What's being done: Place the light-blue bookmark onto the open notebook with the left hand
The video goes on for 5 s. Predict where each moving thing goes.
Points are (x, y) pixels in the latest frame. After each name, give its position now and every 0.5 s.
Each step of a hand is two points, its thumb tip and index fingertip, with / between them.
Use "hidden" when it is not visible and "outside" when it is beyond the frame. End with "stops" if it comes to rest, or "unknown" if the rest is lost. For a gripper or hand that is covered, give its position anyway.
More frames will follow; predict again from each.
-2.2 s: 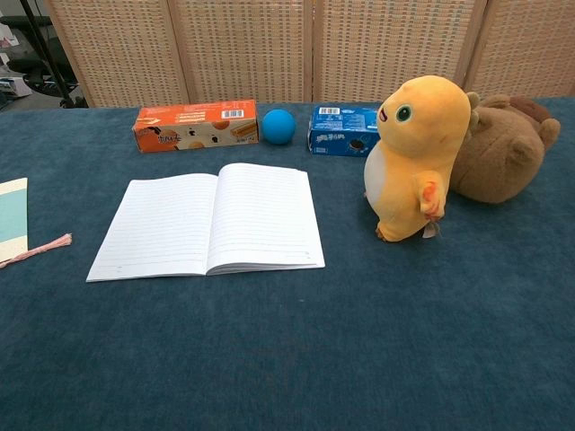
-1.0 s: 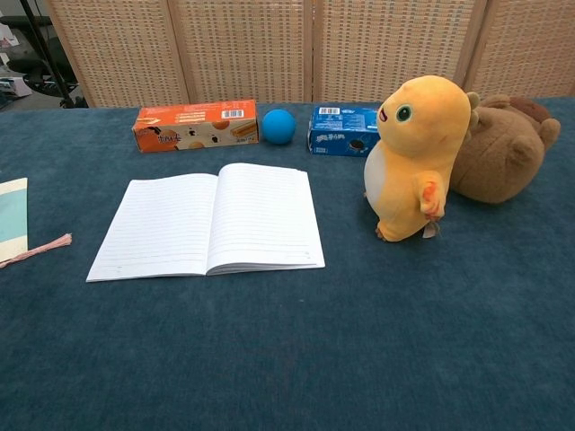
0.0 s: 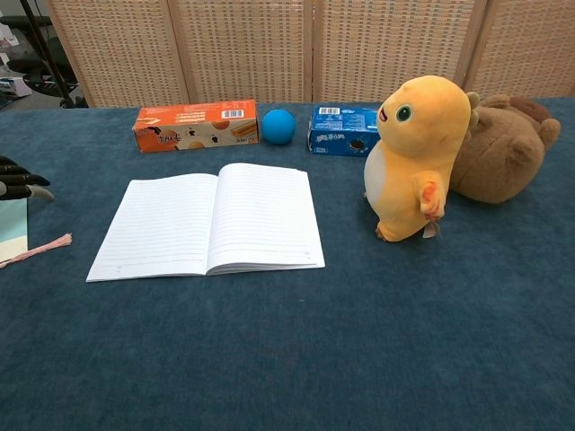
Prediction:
light-blue bookmark with pink tassel: (4, 221) (4, 221) (7, 204) (21, 176) (111, 109) (176, 151) (171, 212) (172, 223) (184, 221) (190, 221) (190, 221)
left robot hand: (0, 229)/(53, 198) (0, 230)/(45, 206) (0, 216)/(40, 191) (10, 192)/(51, 163) (87, 133)/(142, 88) (149, 174)/(216, 129) (145, 227)/(208, 196) (148, 237)/(204, 210) (160, 233)/(221, 202) (158, 217)/(229, 178) (133, 192)/(195, 180)

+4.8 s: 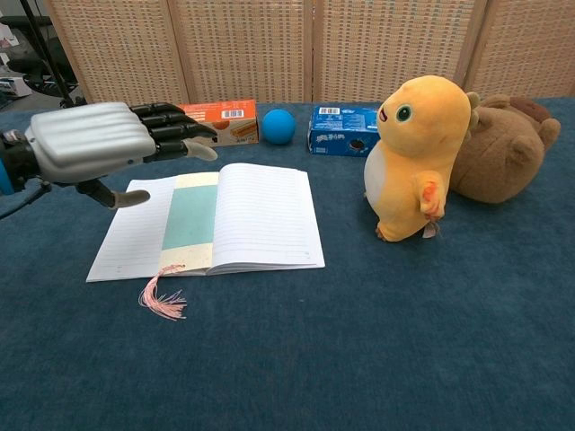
left robot hand: (149, 195)/(217, 157) (109, 188)/(164, 214) (128, 192)/(195, 196) (127, 207)/(191, 209) (137, 237)/(199, 232) (123, 245)/(190, 237) (119, 244)/(187, 237) (125, 244)/(193, 237) (126, 242)/(193, 236) (128, 242)/(193, 237) (116, 223)/(185, 218)

